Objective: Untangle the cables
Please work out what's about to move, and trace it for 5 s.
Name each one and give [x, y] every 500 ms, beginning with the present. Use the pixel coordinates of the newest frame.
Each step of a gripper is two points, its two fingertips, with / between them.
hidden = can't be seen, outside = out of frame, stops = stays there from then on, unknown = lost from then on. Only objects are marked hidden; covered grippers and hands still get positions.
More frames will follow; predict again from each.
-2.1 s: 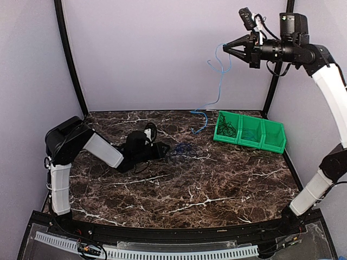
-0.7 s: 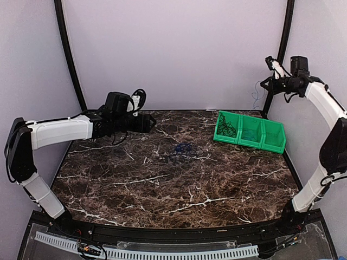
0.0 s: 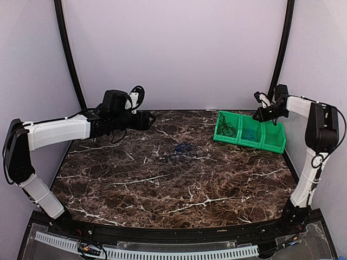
thin black cable: [181, 154] [181, 154] [181, 154] [181, 154] [181, 154] [174, 144] [170, 146] [171, 140] [175, 118] [185, 92] [182, 100]
dark blue cable: [183, 150] [183, 150] [183, 150] [183, 150] [183, 150] [176, 148] [171, 153] [170, 154] [173, 149] [180, 144] [179, 146]
robot's left gripper: [143, 117]/[155, 119] [143, 118]/[155, 119] [147, 125]/[158, 126] [150, 146]/[161, 145] [163, 144]/[163, 144] [167, 121]/[167, 121] [166, 119]/[166, 119] [160, 120]/[163, 121] [165, 135]/[166, 135] [156, 141]/[158, 141] [156, 129]/[162, 131]
robot's right gripper: [254, 118]/[254, 118] [253, 122]/[258, 121] [231, 108]/[236, 104] [196, 133]/[198, 127] [191, 140]/[194, 134] [179, 122]/[182, 115] [166, 126]/[166, 126] [170, 117]/[170, 116] [172, 103]/[172, 102] [183, 63]/[183, 62] [179, 75]/[179, 75]

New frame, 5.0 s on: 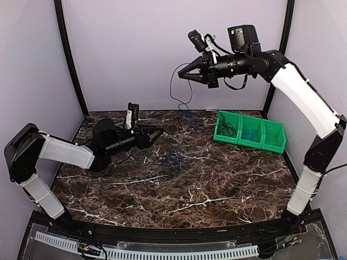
thin black cable: [182, 101] [182, 100] [186, 93] [201, 81] [195, 89] [143, 93] [89, 97] [116, 109] [115, 97] [118, 96] [136, 82]
dark blue cable: [179, 146] [179, 146] [177, 148] [171, 160] [168, 162] [168, 162] [168, 162] [160, 161] stops
robot's left gripper: [157, 128]/[163, 130] [176, 138]/[180, 145] [182, 156]/[183, 157] [167, 163]/[167, 163] [140, 103]/[140, 103] [90, 69]/[90, 69] [86, 69]/[86, 69] [121, 79]/[121, 79] [118, 53]/[118, 53] [119, 53]/[119, 53] [113, 84]/[120, 85]
robot's right gripper: [179, 75]/[179, 75] [180, 74]/[180, 73] [183, 67]/[183, 66] [220, 43]/[220, 42] [235, 72]/[235, 72] [243, 92]/[243, 92] [243, 101]/[248, 99] [213, 105]/[216, 96] [158, 124]/[158, 111] [127, 124]/[127, 119] [144, 70]/[144, 69]

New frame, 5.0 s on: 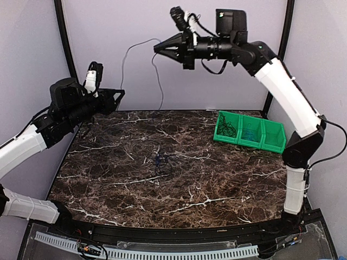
thin black cable: [138, 81] [213, 67] [239, 79] [272, 98] [284, 96] [282, 94] [285, 84] [290, 68] [295, 66] [302, 73] [288, 66]
robot's left gripper: [116, 91]/[124, 92] [138, 110]/[147, 113] [150, 115]/[158, 116] [151, 122]/[158, 123] [151, 122]/[158, 123] [151, 122]/[158, 124] [151, 123]/[158, 124] stops
robot's right gripper: [156, 50]/[156, 49] [220, 15]/[220, 14] [253, 35]/[254, 35] [281, 56]/[282, 56] [292, 56]/[292, 56] [296, 46]/[296, 46] [297, 43]/[297, 43] [307, 19]/[307, 19] [311, 13]/[312, 13] [311, 16]/[311, 16] [306, 27]/[306, 27]

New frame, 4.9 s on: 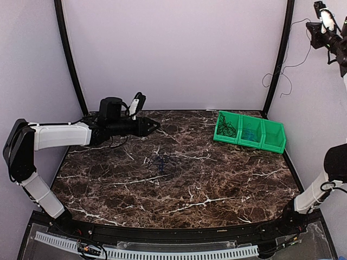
thin black cable: [287, 63] [292, 91] [282, 93] [283, 96] [285, 99] [285, 103] [287, 108] [285, 112] [280, 113] [274, 114] [275, 116]
robot's right gripper: [307, 25]/[307, 25] [301, 38]/[301, 38] [296, 51]/[297, 51] [295, 60]/[295, 60] [297, 58]/[297, 58] [299, 62]/[300, 62] [302, 68]/[302, 67] [298, 73]/[298, 73] [289, 72]/[289, 72] [279, 73]/[279, 73] [281, 78]/[281, 78]

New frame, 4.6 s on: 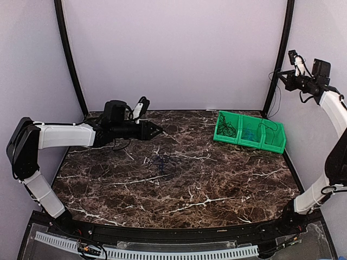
thin black cable: [272, 114] [276, 117] [276, 124] [275, 128] [273, 134] [272, 134] [272, 134] [271, 133] [269, 133] stops
robot's left gripper: [156, 129]/[162, 130] [156, 130]/[162, 131] [157, 131]/[163, 132] [157, 132]/[163, 133] [157, 133]/[164, 135] [158, 133]/[164, 135] [160, 133]/[166, 135] [160, 134]/[166, 136] [161, 134]/[167, 136] stops
robot's right gripper: [278, 74]/[278, 74] [285, 80]/[286, 80] [283, 97]/[284, 97] [280, 109]/[280, 109] [276, 132]/[276, 132] [280, 137]/[280, 137] [278, 137]/[279, 137] [272, 139]/[276, 138] [267, 110]/[274, 108] [246, 115]/[252, 113] [250, 114]/[255, 113]

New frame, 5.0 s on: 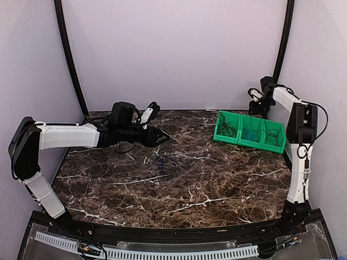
thin black cable: [267, 133] [268, 133] [270, 133] [274, 137] stops
robot's left gripper: [163, 135]/[169, 138] [163, 136]/[169, 138] [163, 136]/[169, 139] [164, 137]/[170, 140] [165, 138]/[171, 141] [167, 135]/[174, 138] [168, 138]/[175, 141] [168, 140]/[175, 143] stops
robot's right gripper: [250, 114]/[255, 113] [251, 115]/[253, 115] [257, 114]/[257, 114] [269, 133]/[269, 133] [266, 137]/[270, 136] [275, 138]/[283, 135] [272, 149]/[279, 146] [274, 166]/[279, 162] [277, 156]/[277, 156] [275, 138]/[279, 135] [272, 162]/[276, 155]

